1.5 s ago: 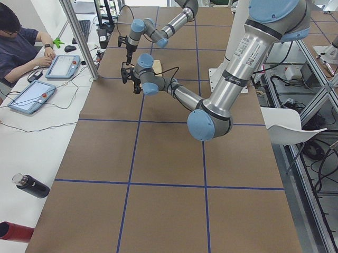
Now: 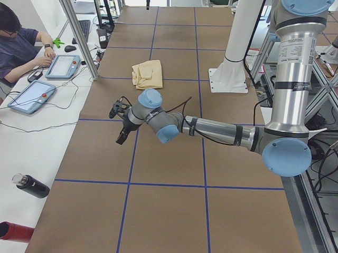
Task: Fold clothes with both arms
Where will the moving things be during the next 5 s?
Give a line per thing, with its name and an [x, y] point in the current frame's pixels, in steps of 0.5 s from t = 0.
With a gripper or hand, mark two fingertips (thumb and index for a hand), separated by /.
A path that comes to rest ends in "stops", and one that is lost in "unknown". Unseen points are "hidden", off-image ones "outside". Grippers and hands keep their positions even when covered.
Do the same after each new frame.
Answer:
human hand on the left: [50, 58]/[53, 61] [50, 58]/[53, 61] [50, 57]/[53, 61] [49, 56]/[52, 59] [49, 53]/[52, 56] [49, 51]/[52, 54] [48, 53]/[51, 56] stops
robot's left gripper: [118, 140]/[125, 127] [121, 158]/[127, 143] [127, 174]/[133, 158] [134, 181]/[142, 164] [153, 182]/[158, 164] [155, 183]/[160, 165] [155, 181]/[159, 163] [154, 180]/[159, 162] [156, 180]/[160, 162] stops
robot's right gripper: [147, 10]/[148, 4] [152, 7]/[153, 1] [156, 3]/outside [162, 4]/[163, 0] [162, 4]/[162, 0] [161, 4]/[162, 1] [166, 8]/[166, 3] [168, 7]/[168, 3] stops

